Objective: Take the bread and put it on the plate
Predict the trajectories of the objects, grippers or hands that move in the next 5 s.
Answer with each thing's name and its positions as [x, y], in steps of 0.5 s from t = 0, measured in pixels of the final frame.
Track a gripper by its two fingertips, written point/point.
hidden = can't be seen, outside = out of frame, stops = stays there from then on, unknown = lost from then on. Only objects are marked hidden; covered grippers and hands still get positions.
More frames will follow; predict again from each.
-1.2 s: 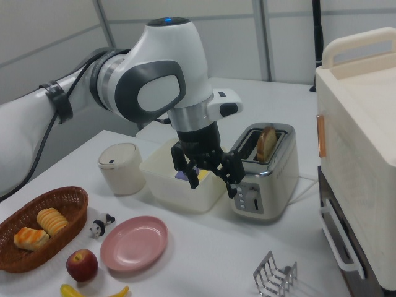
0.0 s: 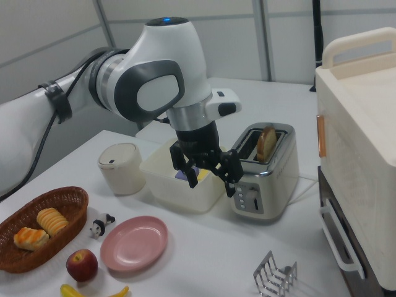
slice of bread: [265, 153] [265, 153] [265, 153] [265, 153] [265, 153] [265, 153] [265, 153] [266, 152] [266, 148] [266, 145] [259, 116]
gripper: [232, 194]/[197, 186] [231, 194]/[197, 186] [229, 191]/[195, 183] [230, 191]/[195, 183] [239, 177]/[206, 169] [256, 157]/[228, 147] [274, 157]/[248, 147] [274, 152]/[249, 141] [264, 148]/[258, 146] [261, 141]/[259, 140] [258, 104]/[255, 102]

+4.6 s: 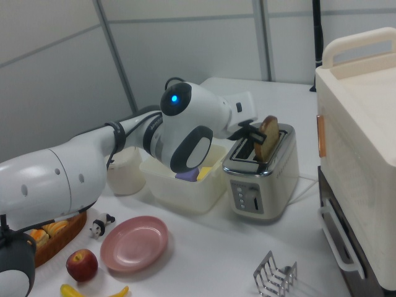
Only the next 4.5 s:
slice of bread: [266, 144] [258, 112] [223, 133] [180, 170] [139, 195] [119, 211] [117, 225] [130, 237] [139, 246] [139, 246]
gripper: [261, 138]/[259, 136] [255, 100]/[253, 99] [222, 117]/[220, 116] [182, 155]/[180, 153] [146, 177]/[143, 176] [120, 192]/[117, 192] [120, 209]/[118, 208] [134, 214]/[118, 209] [165, 207]/[140, 200] [194, 195]/[165, 189]

